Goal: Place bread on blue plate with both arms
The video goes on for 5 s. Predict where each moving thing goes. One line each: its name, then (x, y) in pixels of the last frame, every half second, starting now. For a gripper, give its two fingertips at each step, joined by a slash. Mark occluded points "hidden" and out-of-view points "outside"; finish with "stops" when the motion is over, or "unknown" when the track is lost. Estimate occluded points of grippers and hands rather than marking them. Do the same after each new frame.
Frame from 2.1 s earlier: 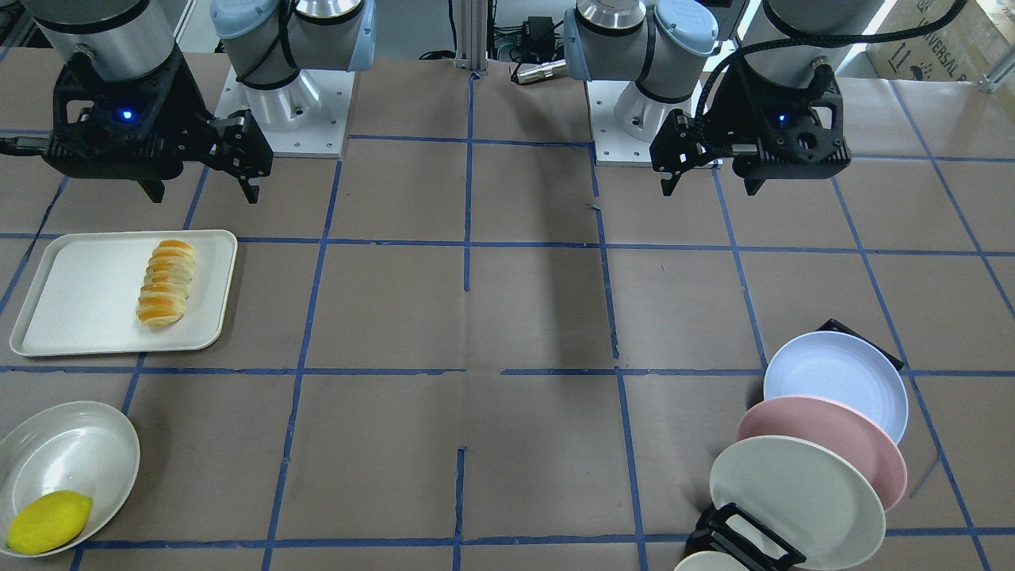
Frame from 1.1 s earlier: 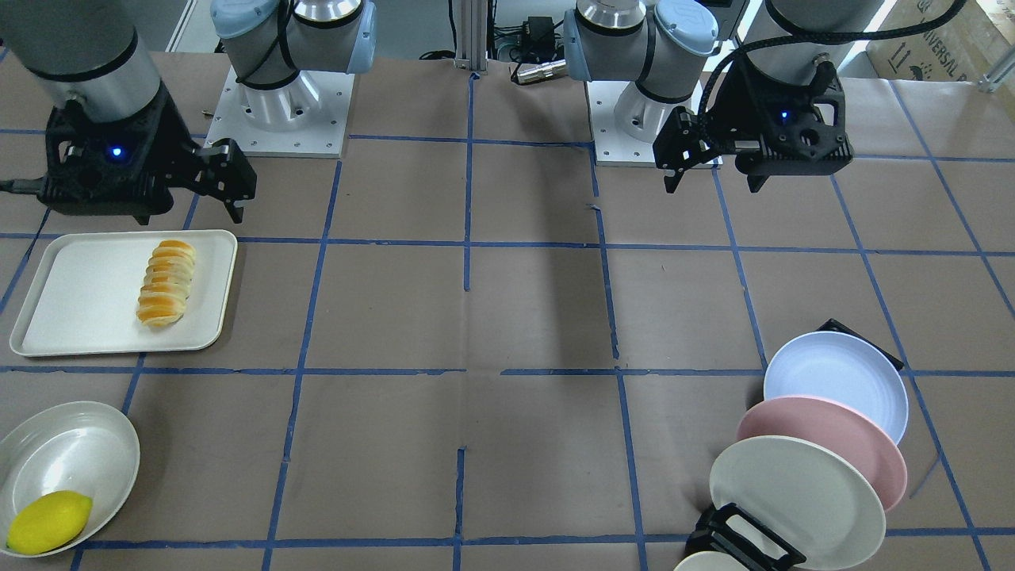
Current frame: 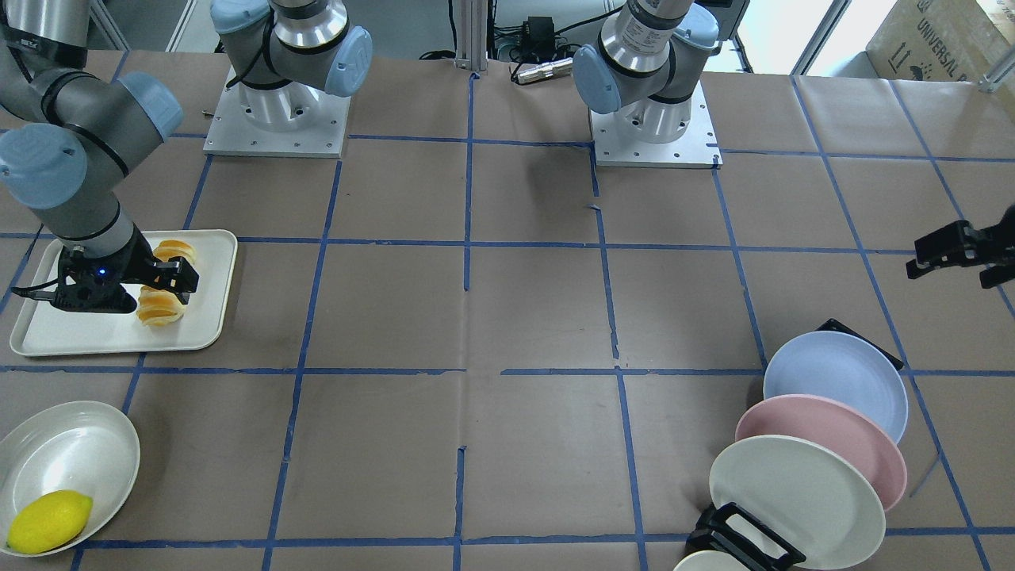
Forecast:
striped bread loaf: (167, 282) (169, 281) (172, 280) (168, 271) (141, 238) (153, 218) (193, 209) (233, 200) (260, 197) (274, 201) (321, 248)
blue plate: (836, 392) (836, 392) (836, 392) (837, 391) (843, 389) (809, 369) (744, 334) (680, 299) (599, 305) (502, 348) (486, 360)
robot's left gripper: (978, 282)/(910, 273) (974, 377)/(921, 363) (932, 412)/(888, 399) (901, 409)/(885, 405) (899, 409)/(897, 408) (905, 381)/(903, 380) (881, 317)/(878, 317) (771, 287)/(768, 286) (654, 320)/(651, 319) (559, 367)/(556, 366) (537, 394)/(525, 390)
robot's right gripper: (186, 300)/(126, 298) (199, 292)/(143, 293) (200, 291)/(152, 293) (178, 289)/(167, 289) (156, 253)/(144, 254) (126, 225)/(111, 227) (197, 211)/(181, 212) (255, 205)/(239, 206) (273, 211)/(259, 212) (282, 215)/(271, 215) (293, 227)/(282, 228)

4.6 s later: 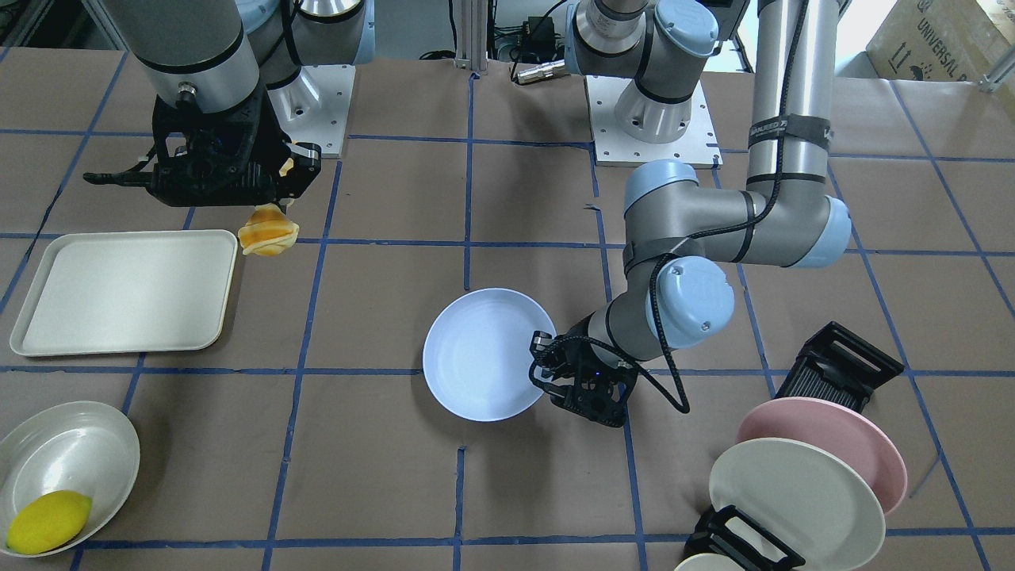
striped bread loaf: (276, 201) (328, 255) (379, 309) (431, 362) (446, 370) (460, 375) (470, 378) (474, 378) stops
blue plate: (490, 354) (485, 360) (481, 367) (476, 374) stops
robot's left gripper: (552, 371)/(548, 370) (541, 399)/(523, 393) (650, 374)/(587, 362) (749, 270)/(676, 267) (745, 214)/(671, 210) (742, 211)/(668, 206) stops
robot's right gripper: (282, 215)/(271, 215) (295, 234)/(285, 235) (353, 309)/(344, 310) (430, 375)/(422, 376) (463, 400)/(456, 401) (472, 393)/(464, 394) (494, 379)/(449, 388) (494, 359)/(433, 371) (427, 351)/(349, 355) (298, 309)/(211, 304) (280, 219)/(202, 215)

